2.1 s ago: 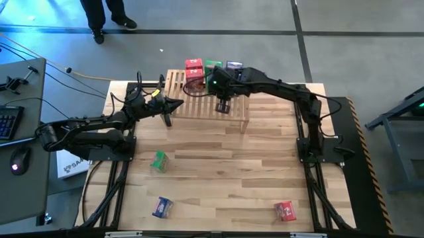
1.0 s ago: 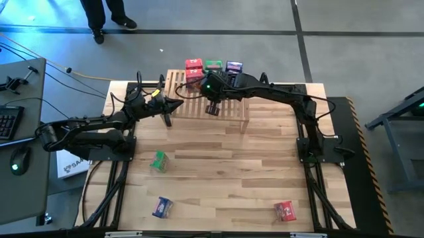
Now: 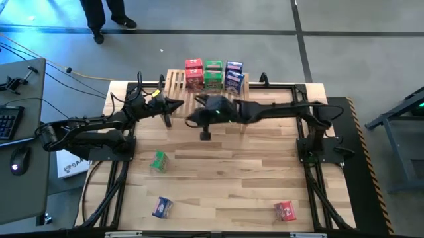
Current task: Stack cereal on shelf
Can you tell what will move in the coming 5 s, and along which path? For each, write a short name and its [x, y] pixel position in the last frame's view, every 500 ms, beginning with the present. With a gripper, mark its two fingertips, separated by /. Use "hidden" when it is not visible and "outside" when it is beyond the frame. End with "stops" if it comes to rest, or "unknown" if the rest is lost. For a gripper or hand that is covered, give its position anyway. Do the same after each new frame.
red cereal box: [285, 211] [285, 211] [285, 211] [285, 211] [285, 211] [285, 211] hidden hidden [285, 211] hidden [263, 191]
robot's right gripper: [188, 120]/[188, 120] [217, 133]/[217, 133] [245, 156]/[245, 156] [258, 175]/[261, 174] [272, 195]/[284, 193] [279, 212]/[293, 210] [278, 212]/[292, 211] [282, 208]/[299, 206] [278, 211]/[294, 209] [276, 210]/[287, 208] [260, 191]/[266, 189]

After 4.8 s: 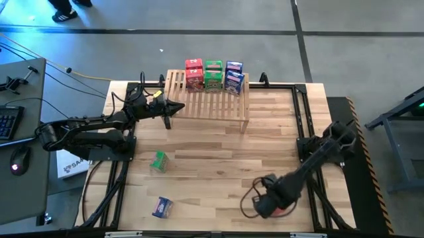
red cereal box: [276, 206] [244, 169] [226, 151] [215, 147] [209, 146] [208, 146] [207, 146] [207, 146] [207, 146] [205, 143] [201, 138]
robot's left gripper: [185, 105]/[185, 105] [185, 104]/[185, 104] [185, 104]/[185, 104] [185, 104]/[185, 104] [185, 105]/[185, 105] [186, 109]/[186, 109] [194, 132]/[194, 134] [204, 138]/[201, 148] [208, 138]/[205, 149] [207, 140]/[204, 149] [201, 132]/[198, 139]
robot's right gripper: [270, 203]/[277, 201] [239, 170]/[244, 166] [218, 146]/[221, 141] [217, 151]/[219, 145] [211, 152]/[214, 142] [218, 154]/[218, 153] [224, 147]/[224, 147] [226, 148]/[226, 148] stops

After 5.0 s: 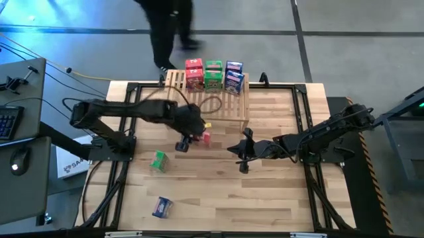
red cereal box: [201, 138] [200, 120] [198, 102] [197, 90] [195, 88] stops
robot's left gripper: [201, 132]/[198, 139] [193, 95]/[193, 102] [193, 86]/[193, 94] [190, 78]/[191, 85] [191, 74]/[193, 85] [186, 71]/[189, 82] [179, 86]/[181, 90] [183, 83]/[184, 85] [184, 98]/[184, 98] [200, 95]/[200, 95] [198, 89]/[198, 89]

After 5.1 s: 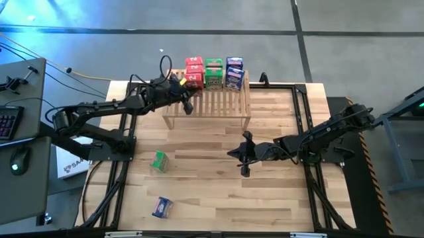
robot's left gripper: [198, 89]/[198, 89] [196, 104]/[196, 104] [166, 131]/[168, 133] [150, 149]/[161, 154] [148, 157]/[160, 162] [151, 156]/[161, 161] [154, 154]/[164, 160] [152, 156]/[163, 162] [150, 154]/[163, 160] [151, 155]/[164, 161] [155, 155]/[163, 161]

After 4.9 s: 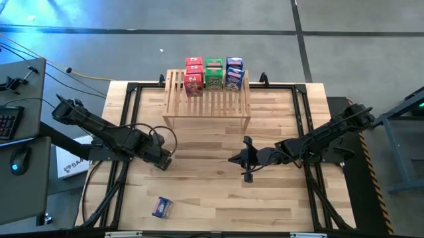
green cereal box: [160, 159] [174, 156] [188, 153] [202, 150] stops
robot's left gripper: [154, 156]/[162, 161] [170, 148]/[175, 153] [194, 143]/[196, 150] [199, 145]/[200, 153] [199, 143]/[201, 153] [195, 142]/[196, 152] [184, 142]/[183, 147] [176, 138]/[175, 142] stops
robot's right gripper: [228, 160]/[228, 160] [228, 160]/[228, 160] [228, 160]/[228, 160] [228, 160]/[228, 160] [227, 160]/[227, 160] [226, 160]/[226, 160] [216, 159]/[217, 152] [202, 162]/[203, 147] [202, 156]/[203, 142] [203, 155]/[203, 144] [203, 156]/[203, 147]

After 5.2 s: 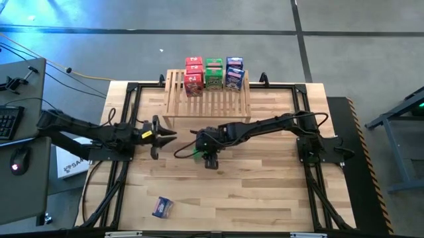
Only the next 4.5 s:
green cereal box: [201, 153] [200, 142] [210, 98] [212, 89] stops
robot's left gripper: [177, 134]/[177, 137] [174, 124]/[174, 128] stops
robot's right gripper: [203, 156]/[203, 150] [201, 146]/[201, 139] [215, 100]/[215, 94] [215, 92]/[216, 86] [213, 93]/[215, 84] [210, 90]/[212, 79] [229, 95]/[229, 93] [224, 98]/[224, 97] [222, 96]/[222, 96] [223, 111]/[223, 111]

